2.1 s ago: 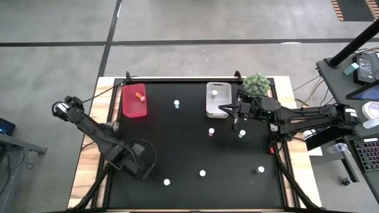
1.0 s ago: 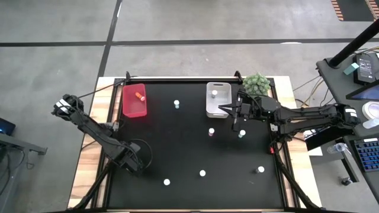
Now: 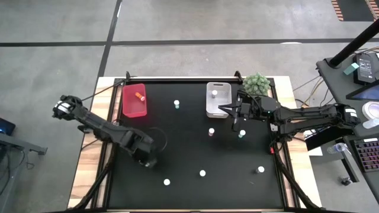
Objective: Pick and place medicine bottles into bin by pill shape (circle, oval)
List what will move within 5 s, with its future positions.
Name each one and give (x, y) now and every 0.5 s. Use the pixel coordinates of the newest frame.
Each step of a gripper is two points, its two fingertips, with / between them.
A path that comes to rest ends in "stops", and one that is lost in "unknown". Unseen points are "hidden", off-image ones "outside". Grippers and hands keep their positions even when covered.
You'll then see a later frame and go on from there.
white-capped medicine bottle: (147, 164) hidden hidden hidden hidden hidden (177, 131) stops
left gripper: (149, 162)/(144, 167) (159, 151)/(155, 156) (168, 139)/(165, 145) (178, 128)/(176, 134) (175, 125)/(174, 134) (173, 123)/(171, 134) (171, 121)/(169, 133) (166, 119)/(164, 131) (161, 117)/(160, 128) (156, 115)/(156, 126) (156, 115)/(156, 126)
right gripper: (219, 106)/(219, 108) (218, 106)/(218, 108) (218, 106)/(218, 108) (218, 106)/(218, 108) (211, 110)/(211, 112) (203, 114)/(204, 117) (196, 118)/(197, 121) (189, 121)/(190, 126) (182, 123)/(184, 131) (175, 126)/(177, 136) (176, 127)/(178, 135)

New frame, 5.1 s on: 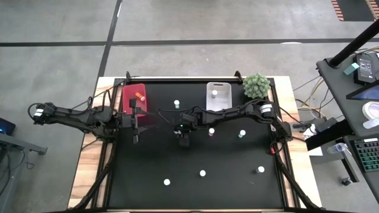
white-capped medicine bottle: (177, 131) (177, 131) (187, 121) (197, 111) (207, 101) (219, 95) hidden hidden hidden hidden hidden
right gripper: (176, 127)/(178, 135) (176, 128)/(178, 134) (187, 118)/(187, 124) (197, 108)/(197, 115) (207, 98)/(206, 105) (220, 93)/(218, 99) (223, 94)/(220, 100) (223, 94)/(220, 100) (223, 94)/(220, 101) (222, 92)/(219, 102) (219, 94)/(216, 104)

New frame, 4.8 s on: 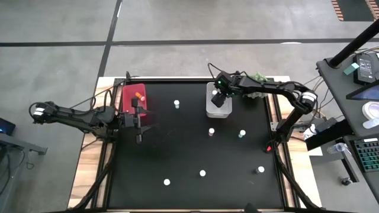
left gripper: (158, 113)/(158, 125) (159, 114)/(160, 126) (161, 115)/(162, 127) (175, 115)/(177, 126) (176, 108)/(178, 119) (177, 102)/(180, 113) (177, 99)/(180, 110) (176, 99)/(179, 109) (176, 100)/(178, 109) stops
right gripper: (221, 91)/(217, 102) (216, 98)/(214, 108) (211, 105)/(210, 115) (215, 101)/(213, 110) (220, 100)/(218, 109) (223, 100)/(222, 109) stops

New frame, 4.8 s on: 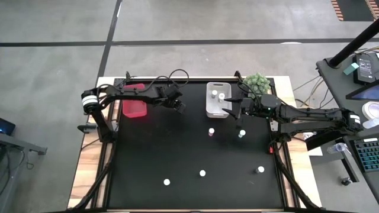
white-capped pale blue bottle: hidden hidden hidden (150, 95) hidden hidden hidden (133, 95) hidden (133, 95) (133, 95)
left gripper: (176, 102)/(178, 108) (175, 102)/(177, 108) (164, 98)/(166, 104) (146, 92)/(149, 98) (133, 91)/(136, 97) (131, 93)/(135, 99) (131, 91)/(136, 100) (134, 90)/(141, 101) (147, 101)/(152, 111) (161, 112)/(163, 122) (166, 134)/(164, 143)
right gripper: (223, 100)/(222, 109) (223, 100)/(222, 109) (223, 100)/(222, 109) (223, 100)/(222, 109) (223, 100)/(222, 109) (223, 100)/(222, 109) (223, 100)/(222, 109) (223, 100)/(222, 109) (222, 103)/(221, 111) (221, 118)/(222, 126) (221, 129)/(222, 138)

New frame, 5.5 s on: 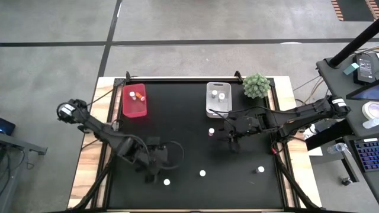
white-capped medicine bottle: (203, 173) (203, 173) (203, 173) (203, 173) (203, 173) hidden hidden hidden (214, 98) stops
left gripper: (163, 166)/(155, 176) (161, 173)/(152, 183) (159, 179)/(150, 188) (159, 179)/(150, 188) (159, 179)/(150, 188) (159, 178)/(150, 187) (159, 163)/(152, 173) (160, 139)/(157, 152) (159, 122)/(159, 135) (156, 116)/(159, 128) (155, 113)/(159, 125)
right gripper: (218, 131)/(220, 141) (203, 143)/(207, 153) (193, 155)/(197, 164) (198, 164)/(203, 173) (200, 169)/(205, 177) (201, 170)/(204, 176) (204, 150)/(206, 156) (210, 116)/(210, 122) (214, 96)/(212, 102) stops

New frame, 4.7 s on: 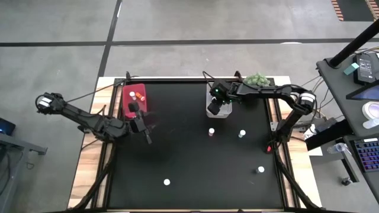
left gripper: (155, 113)/(159, 125) (155, 113)/(159, 126) (159, 118)/(162, 130) (174, 143)/(170, 155) (171, 176)/(162, 186) (159, 183)/(149, 192) (158, 176)/(149, 186) (156, 171)/(147, 181) (153, 169)/(145, 179) stops
right gripper: (216, 96)/(214, 103) (216, 95)/(213, 103) (215, 94)/(213, 103) (213, 96)/(211, 103) (217, 96)/(214, 103) (213, 111)/(212, 113) (221, 121)/(219, 127) (228, 127)/(227, 136) (236, 128)/(236, 137) (240, 129)/(242, 138) (241, 130)/(242, 138)

